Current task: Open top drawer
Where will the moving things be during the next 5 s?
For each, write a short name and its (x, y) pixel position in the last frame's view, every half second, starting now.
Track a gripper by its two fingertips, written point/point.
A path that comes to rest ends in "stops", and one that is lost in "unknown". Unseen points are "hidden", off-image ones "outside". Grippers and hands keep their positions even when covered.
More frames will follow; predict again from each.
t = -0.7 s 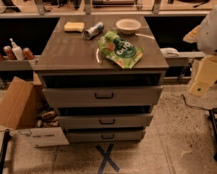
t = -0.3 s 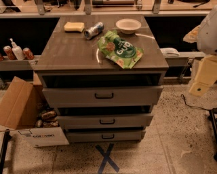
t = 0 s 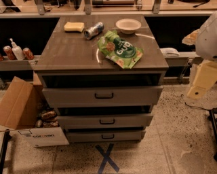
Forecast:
gray top drawer with black handle: (103, 77) (103, 77) (103, 77) (103, 77) (103, 77) (103, 77) (103, 77) (103, 80) (103, 82) (103, 95) (103, 97)
robot gripper: (183, 42)/(186, 99) (159, 61)/(165, 113) (150, 69)/(156, 119) (147, 75)/(152, 121) (142, 83)/(146, 125) (138, 81)/(139, 121) (134, 80)/(135, 118) (133, 85)/(133, 114) (131, 90)/(131, 110) (137, 108)/(137, 116) (139, 111)/(140, 118)

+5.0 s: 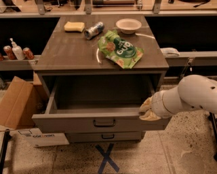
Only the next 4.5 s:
gray top drawer with black handle: (103, 97) (103, 97) (103, 97) (103, 97) (103, 97) (103, 98) (103, 105) (103, 112) (103, 114) (103, 114)
robot gripper: (139, 111)/(140, 118) (139, 110)/(140, 117) (139, 104)/(141, 123) (138, 94)/(144, 132) (135, 98)/(142, 137) (132, 108)/(138, 137) (133, 119)/(137, 137) (134, 128)/(138, 141) (134, 131)/(139, 145) (134, 130)/(139, 144)

